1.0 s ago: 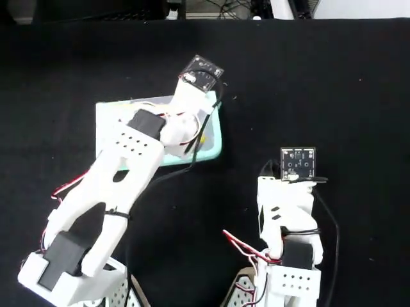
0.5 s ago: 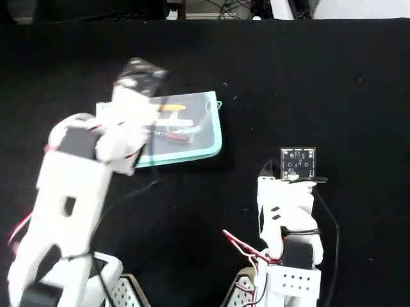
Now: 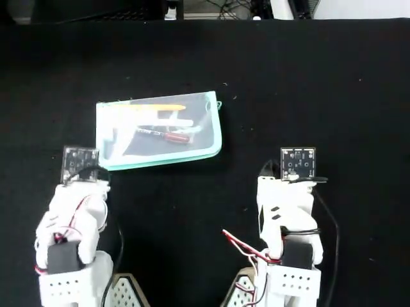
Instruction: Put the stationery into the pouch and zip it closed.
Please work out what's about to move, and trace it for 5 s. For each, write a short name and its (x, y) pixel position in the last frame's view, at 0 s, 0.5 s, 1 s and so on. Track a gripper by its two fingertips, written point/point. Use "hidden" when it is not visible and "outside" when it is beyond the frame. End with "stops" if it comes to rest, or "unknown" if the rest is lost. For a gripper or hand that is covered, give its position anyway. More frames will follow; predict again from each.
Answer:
left gripper: (90, 182)/(85, 182) (107, 199)/(102, 198) (99, 201)/(94, 200) (96, 202)/(91, 201) stops
right gripper: (275, 161)/(270, 161) (233, 182)/(228, 183) (247, 193)/(242, 194) (252, 198)/(247, 199) stops

